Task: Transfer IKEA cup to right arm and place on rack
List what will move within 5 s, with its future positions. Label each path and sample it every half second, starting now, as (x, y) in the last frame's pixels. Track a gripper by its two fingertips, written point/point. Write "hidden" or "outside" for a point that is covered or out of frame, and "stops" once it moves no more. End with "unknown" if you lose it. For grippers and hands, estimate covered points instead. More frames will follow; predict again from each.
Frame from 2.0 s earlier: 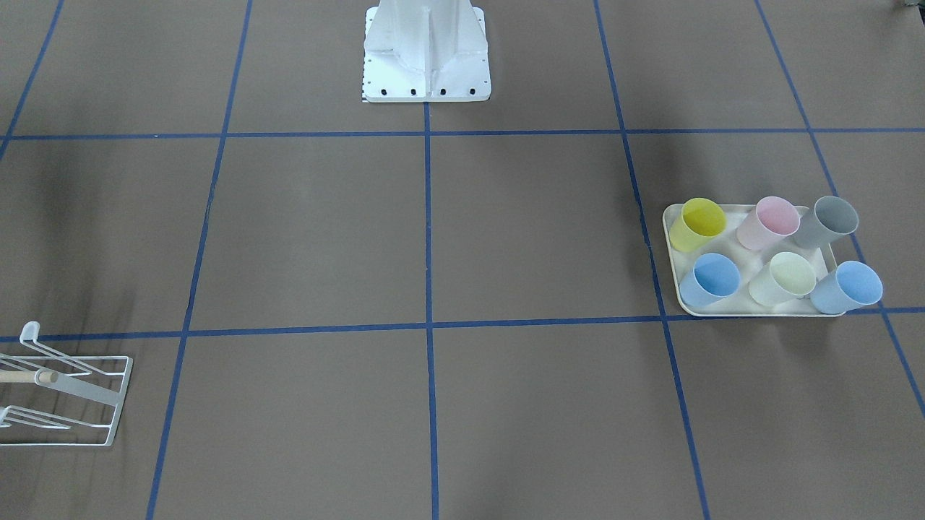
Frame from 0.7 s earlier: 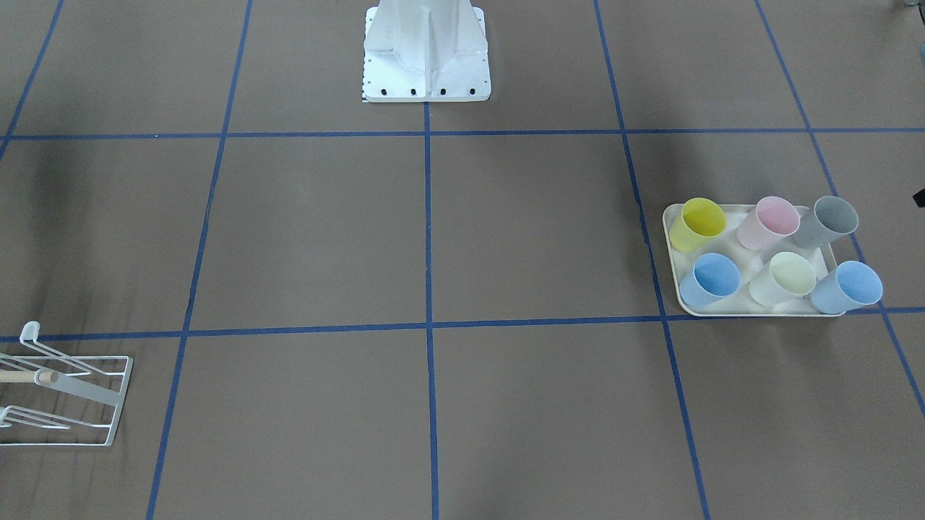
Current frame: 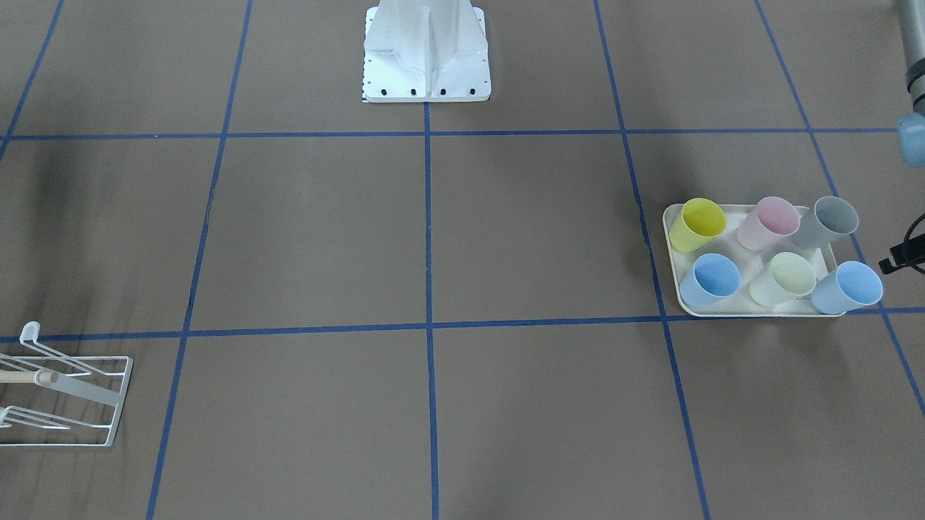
light blue cup: (847, 287) (847, 287) (847, 287) (844, 285) (867, 286) (887, 281) (844, 256) (734, 216) (652, 187) (604, 172) (555, 157)
robot's left gripper: outside/(880, 268) (914, 276)/(869, 276) (893, 278)/(860, 278) (873, 280)/(864, 279) (882, 281)/(881, 281) (923, 275)/(922, 275) (902, 249)/(901, 249) (767, 196)/(766, 196) (623, 164)/(623, 165) (589, 168)/(588, 168) (556, 166)/(556, 167)
robot's right gripper: outside outside outside (5, 229)/outside (58, 231)/(8, 246) (127, 234)/(77, 253) (222, 245)/(167, 260) (335, 227)/(280, 238) (416, 167)/(374, 191) (437, 114)/(410, 149) (433, 89)/(413, 131)

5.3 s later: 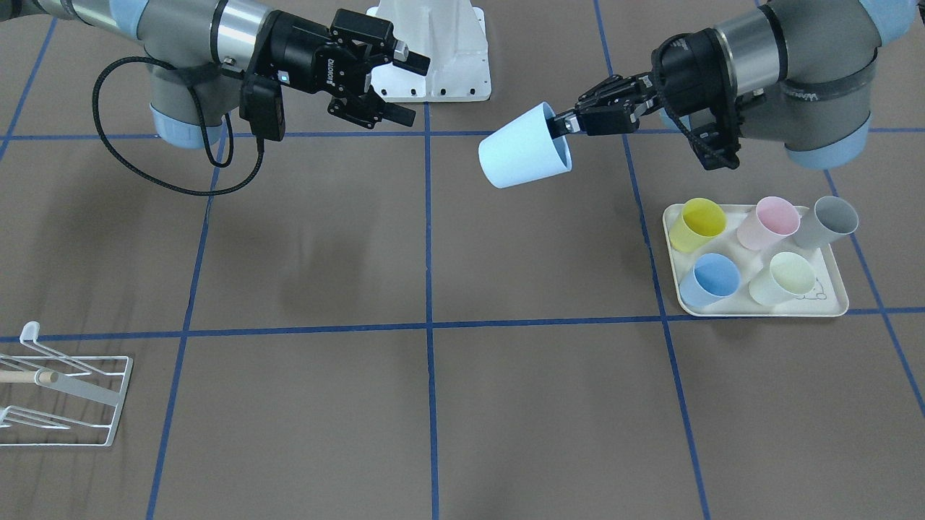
light blue cup: (525, 147) (513, 104) (505, 80) (500, 69) (494, 59) (491, 59) (488, 58) (475, 71) (454, 95) (425, 125) (285, 245)
robot's left gripper: (547, 135)/(547, 135) (535, 78)/(535, 79) (529, 58)/(529, 59) (524, 43)/(524, 44) (519, 41)/(519, 42) (516, 40)/(516, 41) (514, 41)/(514, 42) (514, 40)/(514, 42) (526, 31)/(529, 59) (579, 78)/(592, 99) (603, 169)/(603, 179)
robot's right gripper: (429, 73)/(415, 121) (440, 37)/(440, 91) (449, 28)/(454, 85) (465, 37)/(468, 95) (465, 35)/(469, 95) (466, 37)/(470, 97) (469, 35)/(473, 95) (475, 45)/(477, 90) (471, 49)/(473, 93) (419, 110)/(414, 153) (285, 231)/(264, 261)

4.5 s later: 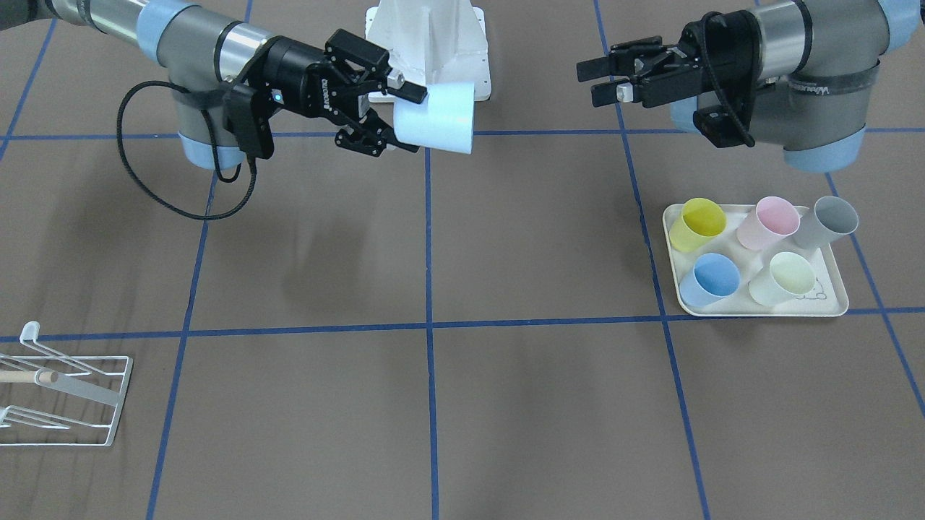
light blue cup: (434, 117) (294, 237) (172, 290) (79, 295) (2, 288) (12, 296) (21, 304) (27, 312) (27, 320) (27, 327) (46, 339)
robot's left gripper: (576, 72)/(589, 94) (601, 163)/(602, 175) (676, 225)/(665, 227) (710, 239)/(694, 242) (715, 238)/(699, 242) stops
robot's right gripper: (425, 101)/(422, 145) (297, 225)/(276, 255) (118, 292)/(79, 315) outside outside (12, 278)/outside (30, 294)/outside (30, 301)/outside (32, 311)/outside (31, 320)/outside (36, 322)/outside

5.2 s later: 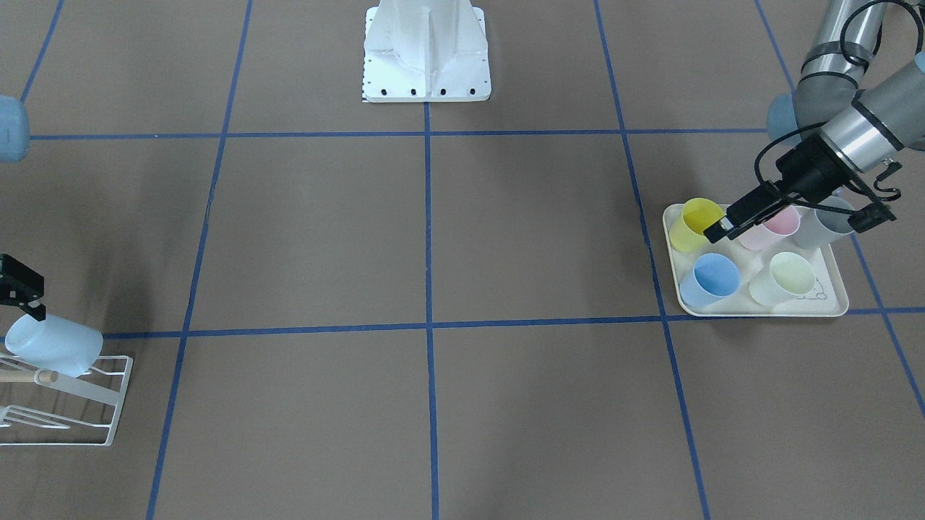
grey cup: (825, 222) (825, 222) (825, 222) (825, 222) (825, 222) (825, 222) (825, 222) (839, 218) (855, 213) (824, 210) (763, 208)
robot's left gripper: (725, 235)/(707, 237) (768, 229)/(743, 228) (824, 221)/(794, 218) (897, 226)/(855, 224) (904, 211)/(860, 212) (882, 211)/(840, 212) (859, 214)/(836, 214) (844, 214)/(843, 214) (864, 208)/(862, 208) (893, 206)/(892, 206) (849, 213)/(848, 213)
robot's right gripper: (41, 317)/outside (45, 311)/outside (49, 300)/outside (51, 295)/outside (59, 291)/outside (67, 286)/outside (67, 285)/outside (66, 285)/outside (67, 284)/outside (88, 276)/(17, 299) (175, 258)/(116, 277)

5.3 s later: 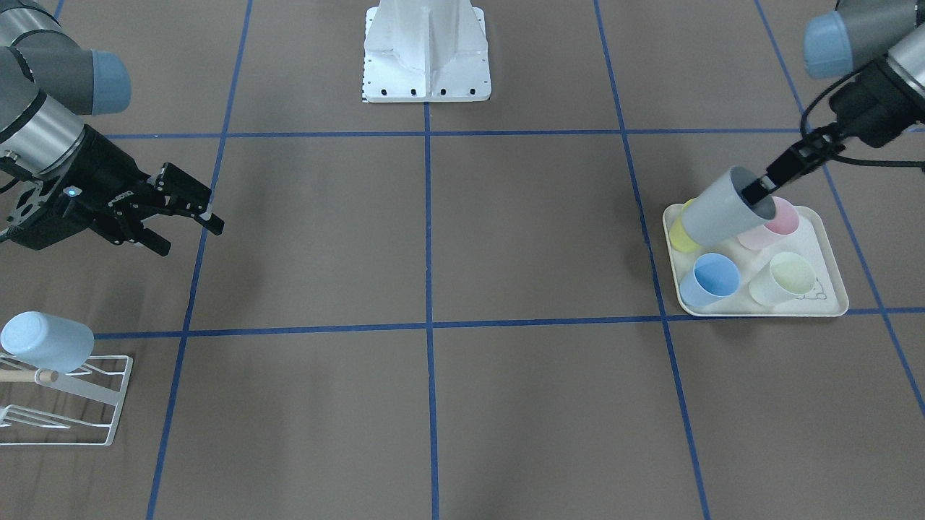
grey cup: (726, 207) (588, 141) (515, 93) (484, 56) (459, 29) (447, 16) (434, 6) (424, 2) (419, 2) (414, 3) (310, 68)
robot's left gripper: (752, 199)/(751, 199) (599, 138)/(598, 138) (515, 79)/(515, 80) (489, 39)/(489, 39) (480, 12)/(480, 13) outside outside outside outside outside (526, 19)/(536, 36)
robot's right gripper: (219, 232)/(170, 252) (253, 170)/(218, 200) (283, 109)/(259, 153) (319, 35)/(317, 97) outside/(374, 49) outside/(400, 37) outside/(408, 34) outside/(412, 28) outside/(417, 19) outside/(412, 19) (327, 41)/(328, 96)

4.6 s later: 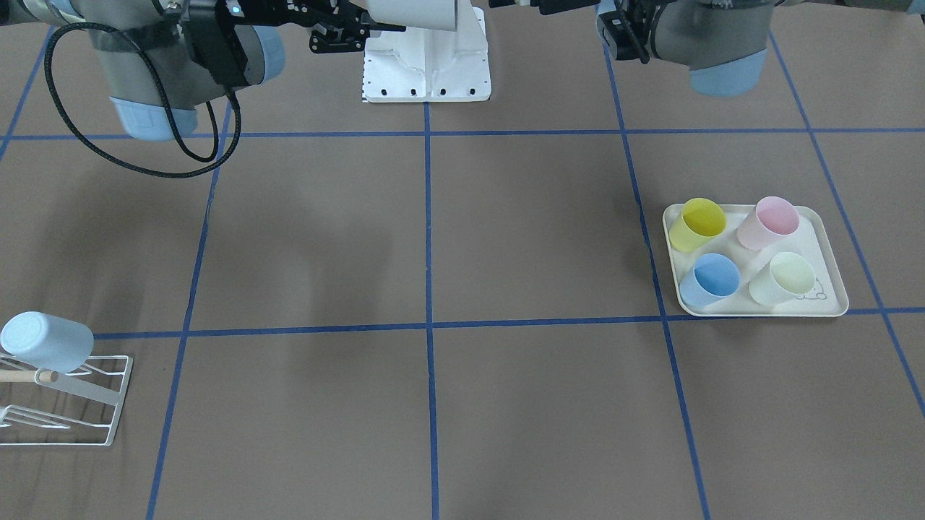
grey cup: (413, 3) (282, 86) (150, 168) (46, 234) hidden hidden hidden hidden hidden hidden hidden
robot's left gripper: outside (537, 39)/(544, 51) (624, 144)/(622, 144) (768, 215)/(758, 212) (881, 250)/(846, 250) (920, 245)/(874, 247) stops
robot's right gripper: outside/(405, 23) (297, 75)/(293, 125) (120, 187)/(101, 222) outside outside outside outside outside outside outside outside

